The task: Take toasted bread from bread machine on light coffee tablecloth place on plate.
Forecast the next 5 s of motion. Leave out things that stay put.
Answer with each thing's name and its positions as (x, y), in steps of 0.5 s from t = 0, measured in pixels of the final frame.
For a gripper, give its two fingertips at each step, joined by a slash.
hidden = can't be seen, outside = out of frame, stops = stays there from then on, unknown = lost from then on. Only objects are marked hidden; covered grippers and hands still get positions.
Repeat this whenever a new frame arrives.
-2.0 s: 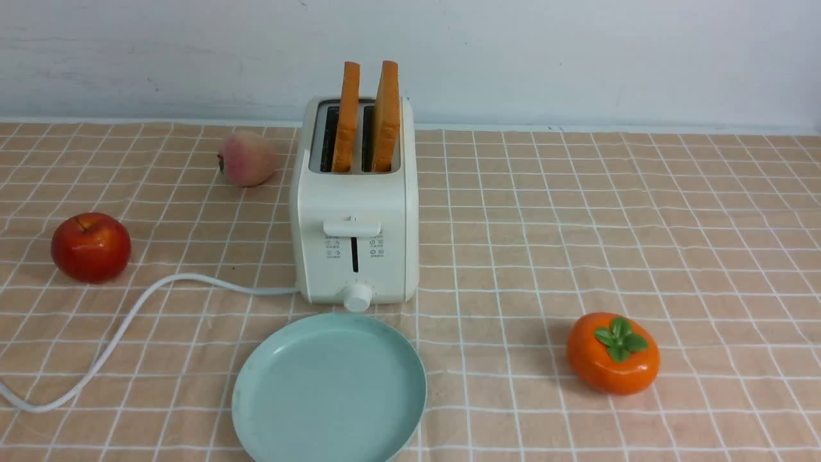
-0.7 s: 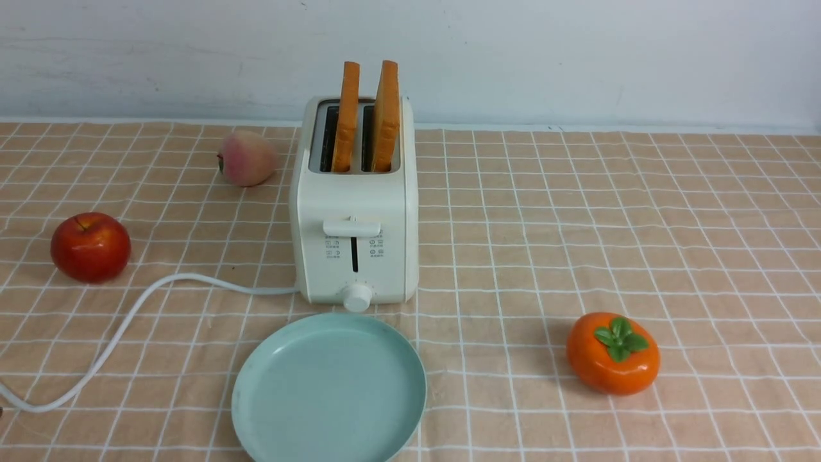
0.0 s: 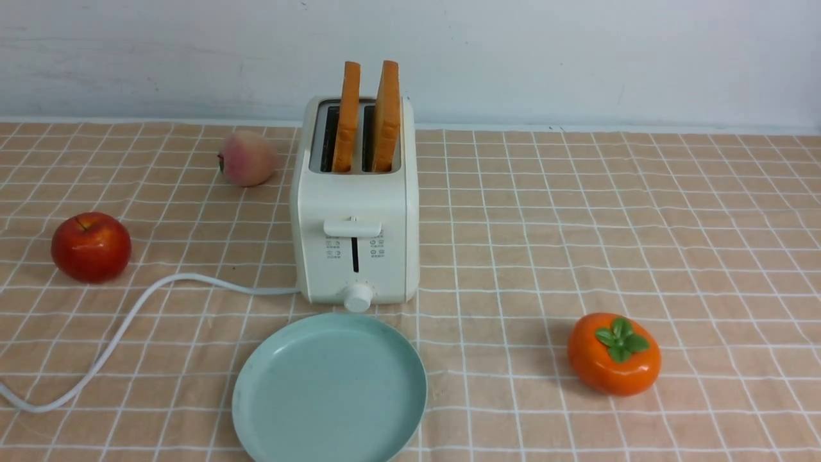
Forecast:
toasted bread slice: (346, 124) (346, 124) (346, 124) (346, 124) (336, 110) (221, 64) (317, 326) (340, 355) (215, 379) (213, 386) (316, 355)
light blue round plate: (330, 390) (330, 390) (330, 390) (330, 390) (330, 390) (330, 390) (330, 390) (332, 389) (278, 402) (253, 409) (249, 411)
robot's left gripper: outside (124, 248)/(124, 248) (296, 76)/(297, 76) (330, 120)/(379, 121) (329, 113)/(340, 115) (182, 51)/(198, 49) (301, 346)/(310, 340) (321, 382)/(345, 368) (175, 436)/(183, 434) (168, 408)/(177, 405) (278, 410)/(285, 407)
robot's right gripper: outside outside outside outside outside outside outside outside (803, 280)/(812, 281) (716, 174)/(723, 175) (746, 183)/(754, 184)

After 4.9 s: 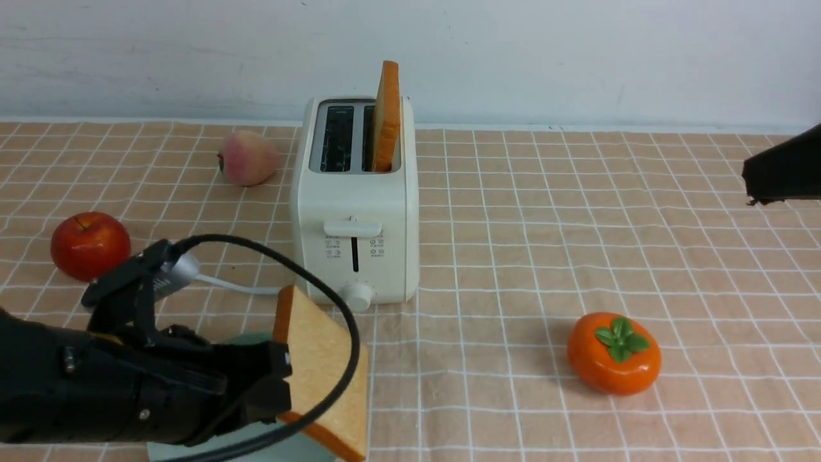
toasted bread slice: (319, 373) (301, 282) (254, 391) (255, 412) (259, 415) (259, 415) (309, 410) (319, 409) stops
toasted bread slice: (386, 123) (386, 123) (386, 123) (386, 123) (386, 123) (386, 123) (386, 123) (386, 123) (386, 120) hidden (409, 284)
light blue round plate: (249, 411) (249, 411) (251, 410) (259, 409) (259, 409) (259, 409) (306, 405) (316, 404) stops
robot's left gripper: (276, 401)/(283, 398) (255, 327)/(262, 325) (218, 418)/(225, 415) outside (73, 393)/(73, 393) (144, 418)/(144, 418) (185, 370)/(185, 370) (20, 330)/(20, 330) outside outside outside
robot's right gripper: (747, 178)/(754, 179) (748, 193)/(756, 194) (747, 201)/(756, 202) (747, 201)/(756, 202) (741, 205)/(751, 206) (741, 200)/(750, 201) (715, 140)/(725, 143) (434, 84)/(460, 85) (371, 126)/(406, 130) outside (501, 161)/(512, 161)

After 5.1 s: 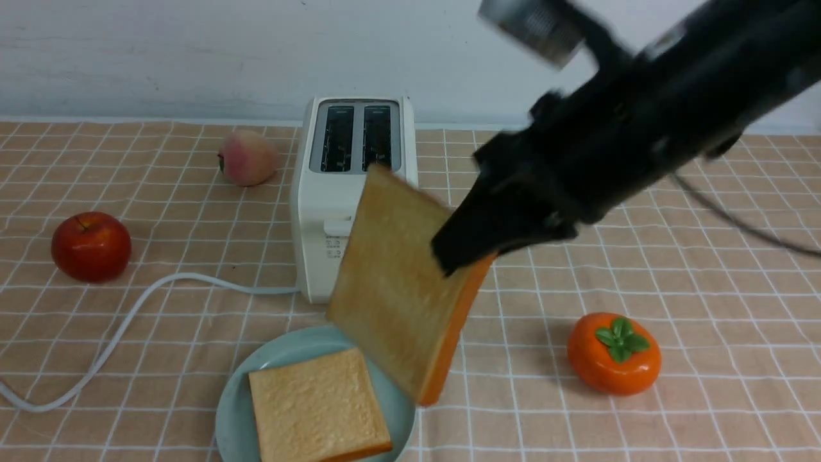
toasted bread slice: (409, 284) (357, 351) (345, 385) (350, 389) stops
robot's right gripper: (440, 249)/(450, 249) (342, 335)/(361, 342) (434, 294)/(461, 299) (775, 127)/(776, 127) outside outside outside outside outside outside outside

